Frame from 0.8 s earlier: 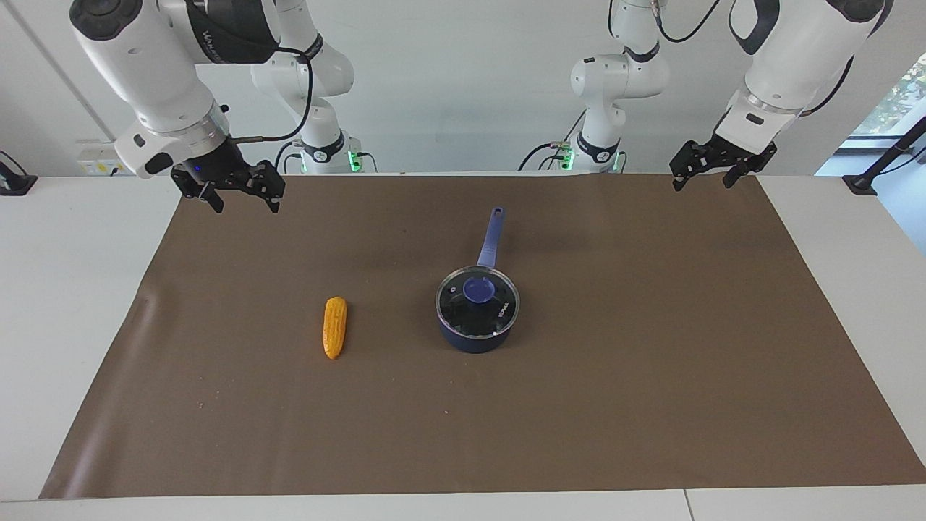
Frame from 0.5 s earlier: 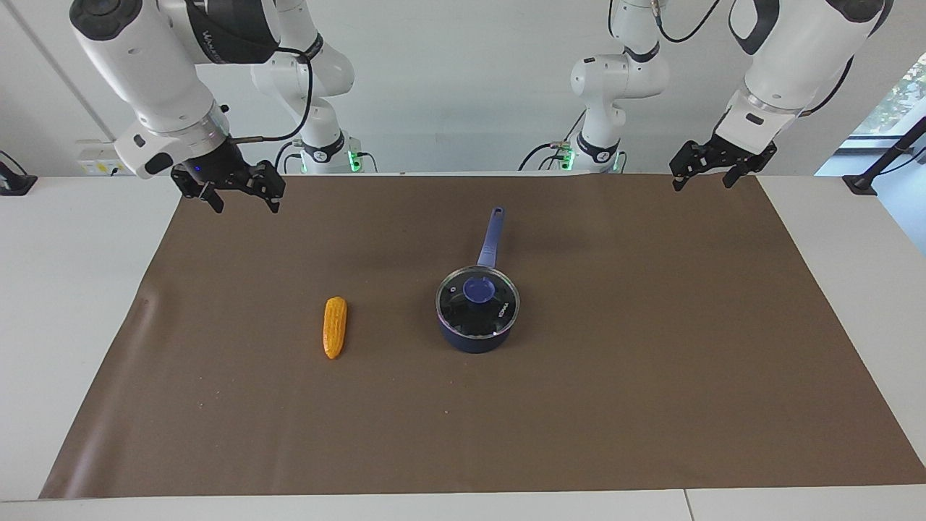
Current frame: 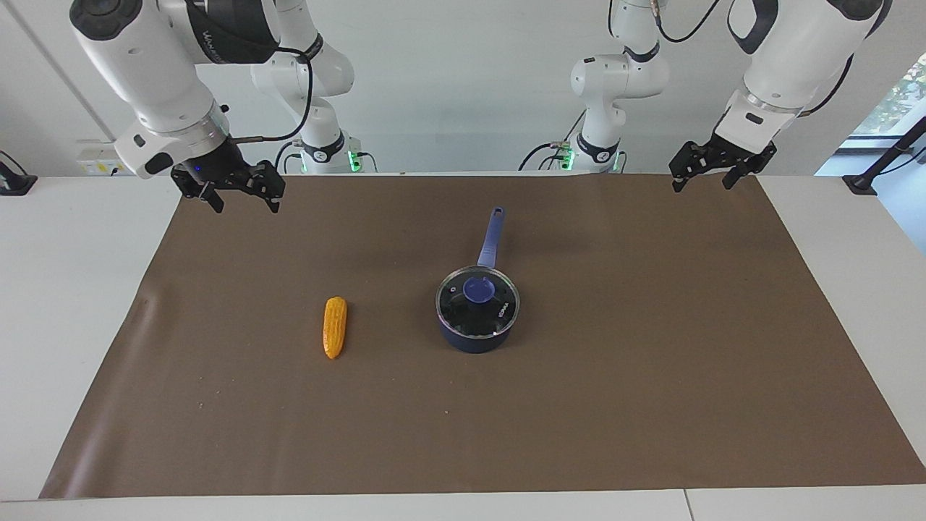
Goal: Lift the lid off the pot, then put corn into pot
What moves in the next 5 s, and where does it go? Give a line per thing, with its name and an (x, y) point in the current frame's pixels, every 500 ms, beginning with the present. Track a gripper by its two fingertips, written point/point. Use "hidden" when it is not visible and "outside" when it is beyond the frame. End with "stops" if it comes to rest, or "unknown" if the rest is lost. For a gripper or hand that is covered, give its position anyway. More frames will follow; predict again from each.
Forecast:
yellow corn cob: (334, 327) (334, 327) (334, 327) (334, 327) (333, 328) (326, 318) (321, 301) (320, 295) (326, 294) (358, 291) (410, 292)
glass lid with blue knob: (477, 301) (477, 301) (477, 301) (477, 301) (477, 301) (477, 301) (477, 301) (477, 301) (476, 300) (510, 294) (573, 293)
robot's left gripper: (679, 188)/(726, 185) (617, 213)/(663, 211) (508, 262)/(553, 260) (464, 282)/(508, 282) (459, 287)/(502, 290) (459, 292)/(503, 295) (460, 294)/(502, 297) (462, 295)/(493, 298) (462, 295)/(492, 297) (468, 283)/(499, 285) (561, 285)/(594, 283)
robot's right gripper: (222, 208)/(274, 209) (225, 218)/(276, 218) (277, 274)/(323, 271) (306, 315)/(346, 312) (316, 324)/(348, 321) (324, 318)/(341, 316) (310, 282)/(330, 280) (313, 284)/(333, 282) (317, 283)/(337, 281) (340, 282)/(360, 279) (409, 276)/(428, 275)

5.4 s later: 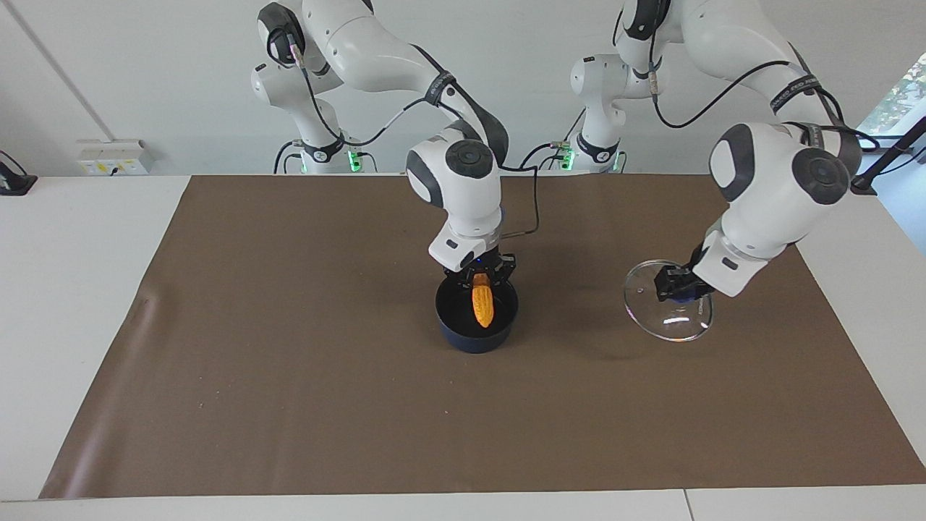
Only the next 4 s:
glass lid with blue knob: (668, 301) (687, 303) stops
robot's left gripper: (664, 298)/(695, 296) (691, 302)/(718, 301) (680, 302)/(706, 301) (680, 302)/(706, 301) (678, 302)/(708, 302) (689, 262)/(734, 264) (686, 200)/(732, 199) stops
robot's right gripper: (472, 293)/(490, 291) (472, 302)/(490, 301) (453, 302)/(493, 300) (346, 274)/(396, 276) (247, 198)/(302, 202) (216, 214)/(270, 214) (201, 210)/(254, 212) stops

